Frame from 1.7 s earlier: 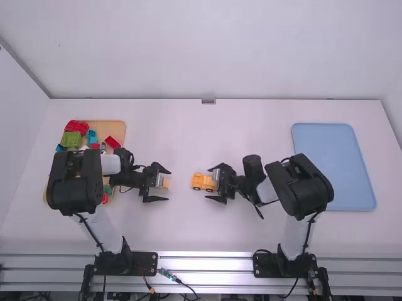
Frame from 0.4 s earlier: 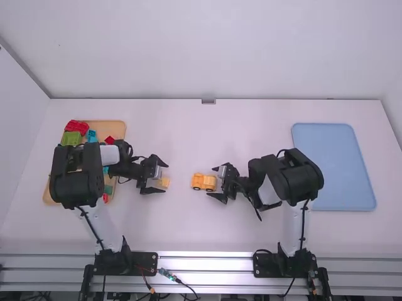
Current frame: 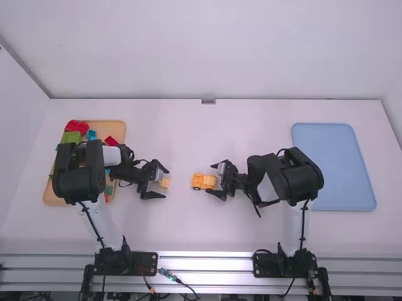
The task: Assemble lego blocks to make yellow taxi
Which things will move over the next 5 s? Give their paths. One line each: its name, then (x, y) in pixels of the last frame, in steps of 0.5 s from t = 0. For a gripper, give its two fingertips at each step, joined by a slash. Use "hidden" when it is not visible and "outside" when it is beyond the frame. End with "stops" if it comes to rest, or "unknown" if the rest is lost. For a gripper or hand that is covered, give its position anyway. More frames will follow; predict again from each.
small yellow lego brick: (165, 182) (165, 183) (165, 183) (165, 182) (164, 176) (167, 169) (172, 167) (180, 172) (188, 176) (192, 178) (191, 179)
robot's left gripper: (169, 173)/(165, 196) (168, 178)/(166, 191) (167, 180)/(166, 189) (168, 179)/(167, 185) (167, 173)/(166, 180) (168, 168)/(168, 175) (179, 161)/(179, 168) (192, 172)/(191, 179) (194, 173)/(194, 180) stops
robot's right gripper: (206, 190)/(211, 167) (207, 192)/(212, 169) (204, 192)/(209, 169) (204, 192)/(208, 170) (205, 193)/(209, 171) (203, 188)/(207, 167) (203, 188)/(207, 167) (203, 187)/(207, 165) (199, 193)/(202, 171) (197, 193)/(200, 170) (196, 190)/(201, 168)

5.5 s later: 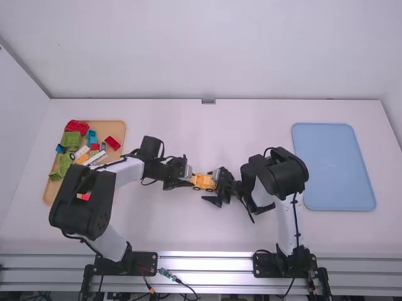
robot's left gripper: (194, 176)/(194, 183) (195, 176)/(194, 183) (200, 178)/(199, 185) (200, 178)/(199, 185) (200, 179)/(199, 185) (199, 179)/(198, 186) (199, 179)/(198, 186) (199, 178)/(198, 190) (199, 171)/(198, 193) (199, 181)/(199, 181) (198, 182)/(198, 182)

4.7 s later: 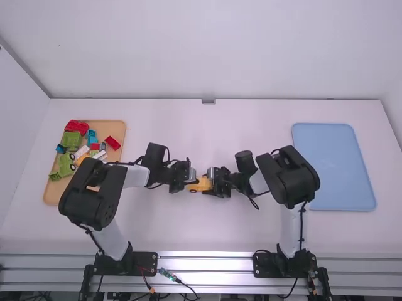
small yellow lego brick: (192, 184) (192, 182) (192, 181) (192, 179) (193, 176) stops
robot's left gripper: (198, 181)/(198, 181) (199, 182)/(199, 182) (196, 179)/(196, 179) (172, 138)/(172, 138) (134, 120)/(157, 133) (64, 135)/(93, 129) (64, 148)/(89, 141) (56, 141)/(83, 141) (69, 142)/(86, 152) (78, 155)/(88, 163) (79, 158)/(88, 165)
robot's right gripper: (203, 191)/(203, 177) (203, 190)/(203, 177) (202, 190)/(203, 177) (202, 188)/(203, 175) (203, 187)/(206, 166) (218, 171)/(230, 150) (220, 165)/(233, 144) (226, 160)/(240, 140) (226, 158)/(241, 138) (227, 155)/(243, 136) (227, 155)/(243, 135)

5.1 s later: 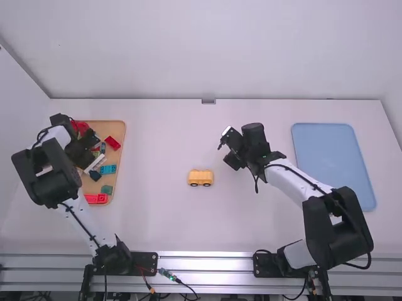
yellow lego block: hidden hidden hidden (85, 159) (86, 159) (86, 158) (86, 158) (85, 157) (84, 155) (85, 151) (98, 137)
robot's left gripper: (78, 158)/(89, 166) (74, 161)/(85, 169) (84, 157)/(92, 164) (83, 157)/(91, 162) (78, 162)/(89, 169) (83, 158)/(92, 164) (84, 158)/(91, 163) (85, 160)/(91, 164) (85, 160)/(90, 164) (80, 154)/(85, 157) (92, 137)/(97, 141)

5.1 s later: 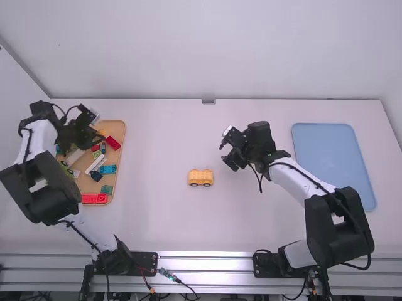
yellow lego block: (100, 135) (144, 137) (167, 139) (184, 151) (188, 165) (189, 170) (193, 172) stops
robot's left gripper: (97, 135)/(102, 139) (144, 130)/(147, 136) (165, 134)/(166, 141) (181, 148)/(182, 155) (186, 162)/(187, 169) (187, 167)/(187, 173) (190, 168)/(190, 175) stops
robot's right gripper: (223, 156)/(238, 137) (217, 169)/(228, 147) (217, 190)/(224, 166) (210, 189)/(213, 165) (205, 189)/(206, 166) (199, 185)/(201, 162) (200, 190)/(203, 168) (202, 185)/(203, 168) (202, 190)/(202, 169) (199, 189)/(200, 166) (198, 188)/(202, 165)

